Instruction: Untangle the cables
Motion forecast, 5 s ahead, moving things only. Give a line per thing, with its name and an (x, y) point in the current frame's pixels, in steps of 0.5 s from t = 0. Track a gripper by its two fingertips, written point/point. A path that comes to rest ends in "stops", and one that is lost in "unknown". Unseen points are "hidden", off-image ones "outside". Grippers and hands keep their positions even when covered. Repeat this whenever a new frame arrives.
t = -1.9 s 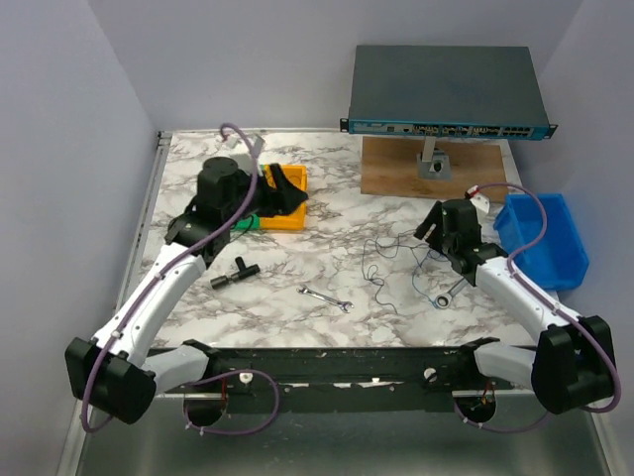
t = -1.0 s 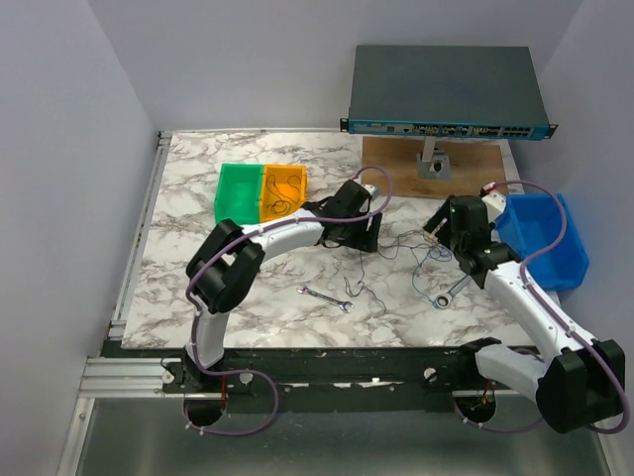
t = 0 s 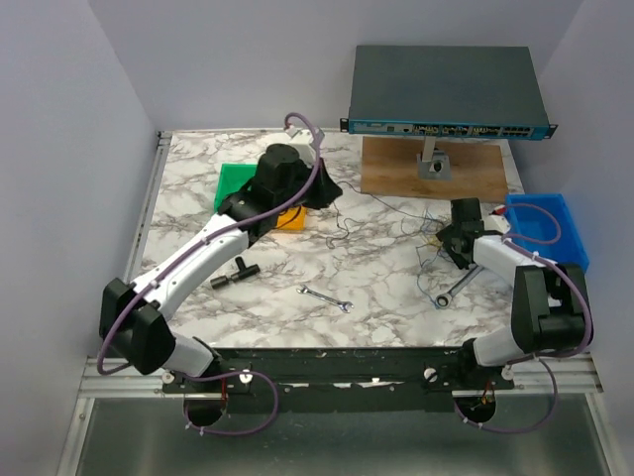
thin black cable: (367, 216) (336, 206) (307, 193) (288, 181) (268, 174) (240, 170) (234, 171) (235, 177) (248, 167) (263, 181) (279, 195)
thin black cable: (421, 233) (423, 235) (424, 236) (423, 236) (417, 236) (411, 237) (409, 245) stops
robot's left gripper: (341, 190)/(341, 190) (258, 152)/(258, 152) (256, 135)/(256, 135) (244, 130)/(244, 130) (234, 131)/(234, 131) (213, 130)/(213, 130) (213, 133)/(213, 133) (224, 139)/(224, 139) (231, 122)/(231, 122) (248, 138)/(248, 138) (271, 158)/(271, 158)
robot's right gripper: (445, 240)/(457, 257) (462, 241)/(473, 262) (432, 205)/(454, 225) (382, 219)/(407, 226) (378, 214)/(397, 217) (392, 219)/(395, 220) (390, 206)/(408, 210) (392, 201)/(410, 206) stops

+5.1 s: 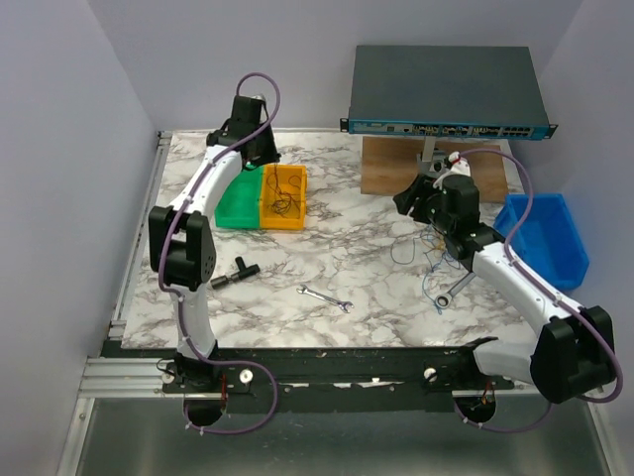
thin blue cable: (439, 254) (439, 254) (439, 254) (430, 256) (400, 258) (404, 257) (403, 258) (399, 261) (379, 270) (369, 275) (369, 274)
thin yellow cable: (438, 240) (438, 240) (438, 240) hidden hidden (411, 240) (408, 239) (405, 236) (381, 246) (370, 251) (375, 248)
thin yellow cable: (438, 240) (438, 240) (438, 240) hidden hidden (407, 241) (405, 240) (401, 238) (377, 249) (367, 254) (368, 253)
thin black cable: (409, 249) (409, 249) (409, 249) (405, 247) (378, 241) (379, 238) (379, 238) (377, 240) (359, 260) (351, 270) (349, 268)
robot's left gripper: (275, 158)/(275, 158) (277, 182)/(278, 182) (269, 184)/(293, 181) (291, 205)/(319, 207) (310, 215)/(335, 220) (344, 233)/(361, 242) (340, 225)/(350, 236) (341, 231)/(351, 241) (337, 233)/(351, 244) (328, 243)/(352, 249) (346, 241)/(369, 247)
robot's right gripper: (396, 197)/(414, 202) (415, 216)/(440, 231) (447, 231)/(472, 255) (408, 254)/(412, 256) (382, 239)/(408, 251) (429, 230)/(453, 248) (423, 228)/(443, 244) (423, 237)/(423, 237) (379, 246)/(380, 247) (376, 234)/(392, 240) (386, 230)/(386, 230)

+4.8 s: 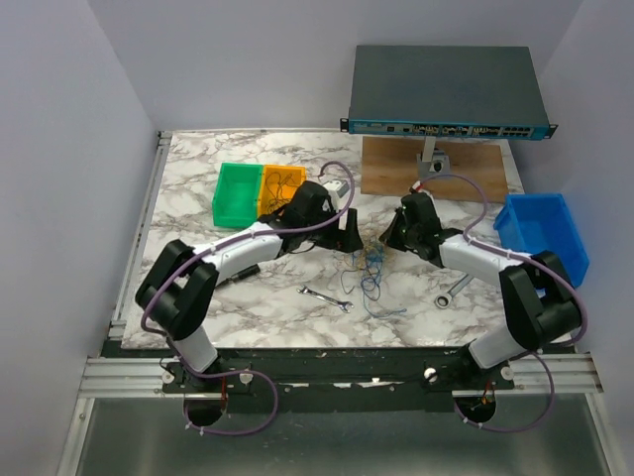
thin blue cable: (369, 275) (369, 274) (354, 262) (340, 259) (333, 258) stops
thin yellow cable: (371, 250) (380, 244) (396, 223) (481, 170) (464, 175) (481, 174) (482, 184) (507, 206) (533, 218) (558, 209) hidden
thin yellow cable: (368, 254) (369, 253) (369, 238) (350, 237) (341, 237) stops
thin black cable: (351, 270) (346, 267) (327, 256) (314, 255) stops
robot's left gripper: (339, 240)/(362, 246) (360, 250)/(369, 253) (342, 246)/(342, 246) (321, 239)/(321, 239) (324, 239)/(325, 239) (323, 234)/(329, 235) (319, 228)/(330, 232) stops
robot's right gripper: (383, 238)/(383, 238) (391, 232)/(391, 232) (449, 186)/(449, 186) (521, 148)/(521, 148) (514, 136)/(514, 136) (505, 136)/(505, 136) (549, 150)/(549, 150) (609, 153)/(609, 153) (611, 159)/(611, 159) outside (598, 189)/(598, 189)

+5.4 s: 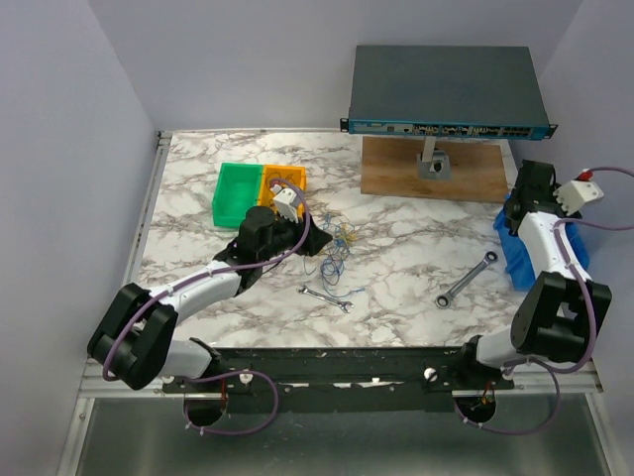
thin blue cable: (335, 257) (335, 257) (335, 257) (335, 257) (335, 257) (335, 259) (338, 259) (343, 259) (350, 263) (356, 269) (361, 272)
thin yellow cable: (342, 238) (342, 238) (342, 238) (342, 238) (342, 238) (343, 241) (345, 241) (351, 240) (360, 250) (367, 262) (375, 267)
thin black cable: (312, 257) (312, 257) (312, 257) (312, 256) (311, 255) (311, 251) (313, 250) (316, 248) (325, 251) (334, 258) (341, 267)
robot's left gripper: (320, 231)/(332, 236) (315, 228)/(331, 233) (312, 231)/(330, 235) (306, 239)/(323, 242) (308, 235)/(325, 239) (314, 225)/(331, 227) (318, 226)/(332, 229) (328, 232)/(328, 232) (309, 237)/(309, 237) (312, 267)/(312, 267) (325, 269)/(350, 275)
robot's right gripper: (546, 218)/(556, 233) (511, 194)/(529, 221) (388, 226)/(404, 233) (359, 234)/(370, 238) (352, 231)/(352, 231) (356, 236)/(356, 236) (356, 230)/(356, 230) (365, 228)/(365, 228) (381, 241)/(381, 241) (390, 269)/(390, 269) (394, 282)/(394, 282)

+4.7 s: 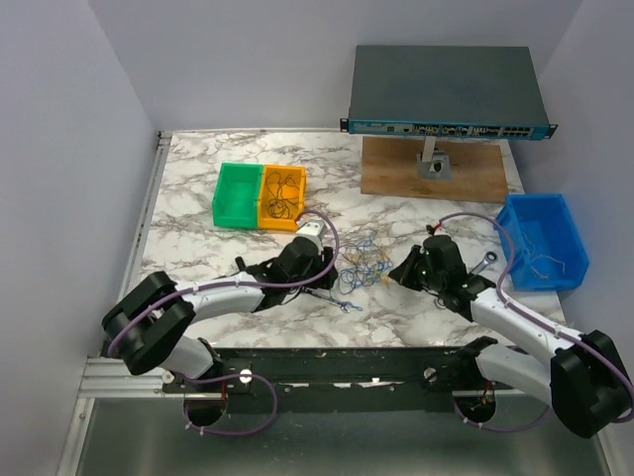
thin blue cable: (359, 272) (363, 273) (364, 272) (356, 265) (339, 250) (346, 246) (352, 246) (351, 260) (349, 269) stops
thin yellow cable: (371, 266) (378, 269) (380, 269) (377, 260) (396, 239) (447, 213) (459, 206) (422, 236) (384, 266) (376, 270) (383, 264)
thin black cable: (338, 263) (345, 271) (346, 273) (337, 263) (316, 250) (311, 243) (303, 243) (297, 256) (300, 268) (299, 271) (294, 273)
robot's left gripper: (319, 269)/(336, 273) (332, 266)/(362, 271) (349, 259)/(376, 264) (357, 264)/(357, 264) (306, 231)/(306, 231) (290, 229)/(290, 229) (284, 238)/(284, 238) (267, 236)/(267, 236) (281, 236)/(283, 236) (289, 242)/(312, 246) (323, 248)/(344, 260)
robot's right gripper: (391, 274)/(391, 274) (394, 282)/(394, 282) (395, 282)/(395, 282) (402, 278)/(402, 278) (448, 237)/(448, 237) (529, 188)/(529, 188) (585, 147)/(585, 147) (535, 164)/(535, 164) (413, 230)/(446, 243) (378, 257)/(398, 259) (385, 273)/(385, 273)

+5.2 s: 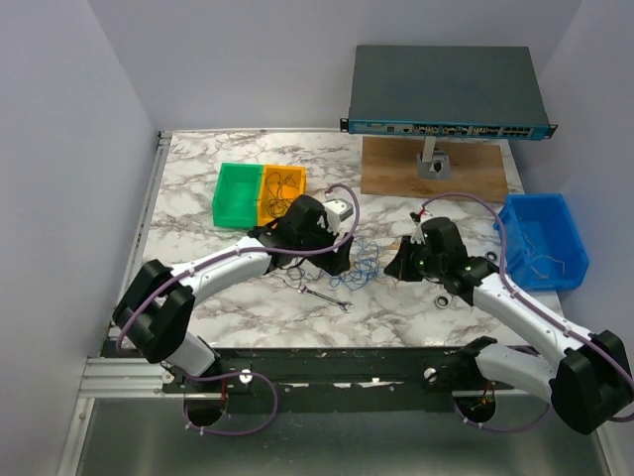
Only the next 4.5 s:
thin blue cable: (353, 269) (353, 270) (339, 260) (322, 249) stops
thin yellow cable: (386, 261) (388, 261) (406, 259) (421, 265) (413, 276) (414, 276) hidden hidden (540, 252) (541, 253)
thin black cable: (292, 274) (292, 274) (283, 274) (271, 276) stops
robot's left gripper: (330, 251)/(349, 266) (352, 263)/(362, 274) (311, 249)/(311, 249) (299, 245)/(299, 245) (307, 246)/(307, 246) (312, 249)/(312, 249) stops
robot's right gripper: (386, 270)/(386, 270) (387, 270)/(387, 270) (436, 248)/(436, 248) (432, 237)/(435, 238) (410, 246)/(442, 258) (413, 261)/(436, 270) (453, 233)/(453, 233) (554, 209)/(554, 210) (554, 196)/(572, 229) (395, 232)/(419, 241)

